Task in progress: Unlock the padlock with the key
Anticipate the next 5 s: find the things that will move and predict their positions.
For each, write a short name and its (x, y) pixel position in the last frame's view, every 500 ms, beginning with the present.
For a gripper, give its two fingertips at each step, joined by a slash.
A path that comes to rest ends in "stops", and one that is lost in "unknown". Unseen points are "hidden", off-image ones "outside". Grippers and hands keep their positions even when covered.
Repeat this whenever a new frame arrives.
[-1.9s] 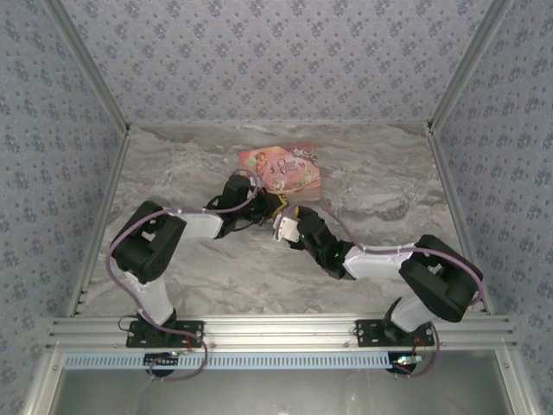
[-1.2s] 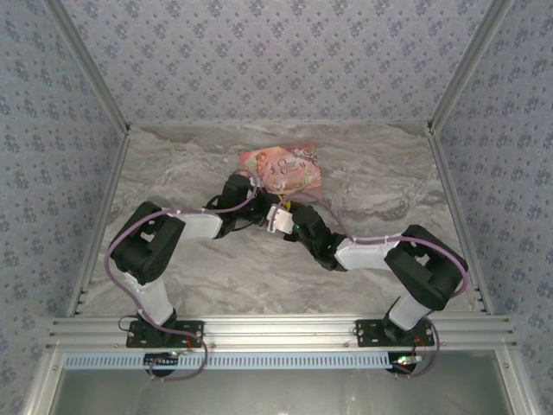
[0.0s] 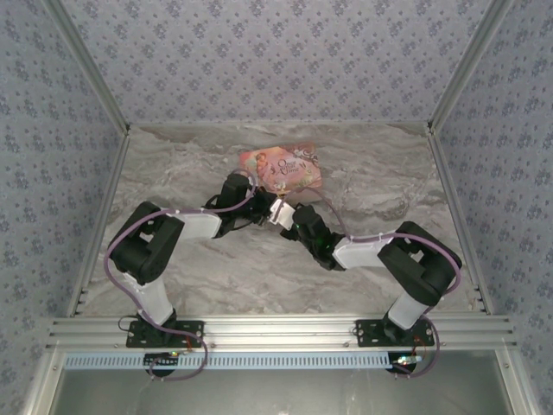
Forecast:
small blue padlock: hidden hidden hidden (284, 207) (286, 205) (292, 207) (297, 212) (290, 212) stops
robot's left gripper: (283, 204)/(283, 204) (282, 204)/(283, 204) (282, 205)/(282, 205) (279, 212)/(284, 205) (268, 212)/(278, 200) (247, 185)/(260, 172) (233, 182)/(247, 169) (226, 186)/(241, 173) (224, 188)/(240, 174) (232, 197)/(247, 182) (241, 207)/(254, 192)
robot's right gripper: (284, 209)/(285, 208) (284, 209)/(285, 209) (284, 210)/(285, 209) (289, 211)/(289, 211) (290, 211)/(291, 211) (295, 213)/(295, 213) (298, 220)/(299, 221) (303, 219)/(313, 224) (315, 218)/(336, 227) (322, 211)/(342, 219) (314, 213)/(334, 219)

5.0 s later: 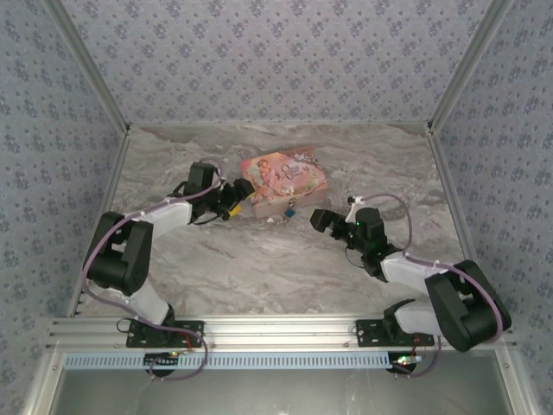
robot's left gripper: (241, 207)/(254, 192) (250, 207)/(261, 193) (250, 207)/(261, 194) (250, 206)/(260, 194) (250, 206)/(260, 194) (250, 206)/(260, 194) (250, 206)/(260, 194) (249, 206)/(260, 194) (249, 206)/(259, 194) (250, 208)/(262, 196) (255, 213)/(266, 201)
robot's right gripper: (313, 213)/(332, 219) (297, 208)/(314, 214) (288, 206)/(303, 210) (284, 204)/(299, 206) (283, 204)/(293, 205) (284, 204)/(292, 205) (286, 206)/(292, 206) (290, 207)/(292, 207) (291, 207)/(291, 207) (297, 207)/(297, 207) (301, 204)/(301, 204)

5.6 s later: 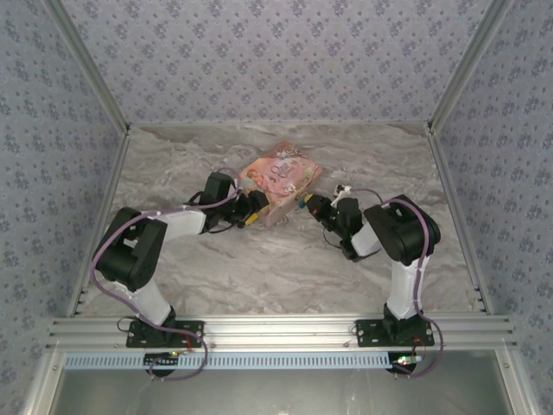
pink illustrated box: (279, 183) (274, 184) (270, 184) stops
small blue padlock: (302, 202) (307, 203) (313, 204) (318, 219) (324, 246) (325, 258) stops
small metal key: (301, 210) (306, 211) (311, 212) (317, 226) (324, 254) (326, 265) stops
robot's left gripper: (257, 216)/(269, 205) (244, 216)/(255, 203) (226, 208)/(242, 195) (192, 189)/(214, 176) (181, 193)/(204, 179) stops
robot's right gripper: (308, 197)/(308, 197) (318, 197)/(318, 197) (321, 197)/(321, 197) (317, 215)/(317, 215) (325, 246)/(325, 246) (323, 250)/(323, 250) (321, 252)/(321, 252) (320, 253)/(321, 253) (318, 253)/(322, 253) (319, 238)/(329, 238) (344, 211)/(361, 212)

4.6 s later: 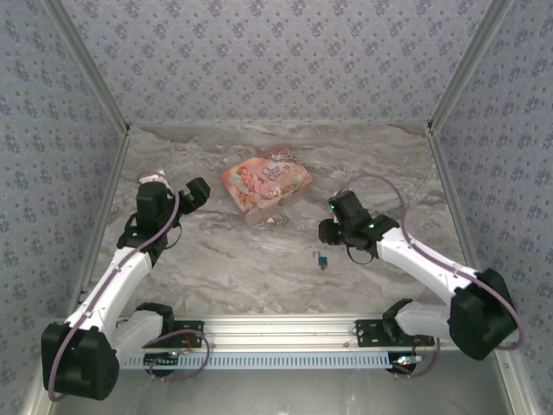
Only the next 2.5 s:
robot's left gripper: (179, 197)/(202, 183) (179, 197)/(203, 183) (170, 190)/(197, 179) (146, 174)/(179, 166) (151, 202)/(183, 196) (156, 205)/(187, 201)
robot's right gripper: (324, 231)/(334, 231) (350, 213)/(371, 214) (361, 218)/(393, 222) (377, 206)/(410, 211) (366, 207)/(397, 208) (370, 194)/(400, 196)

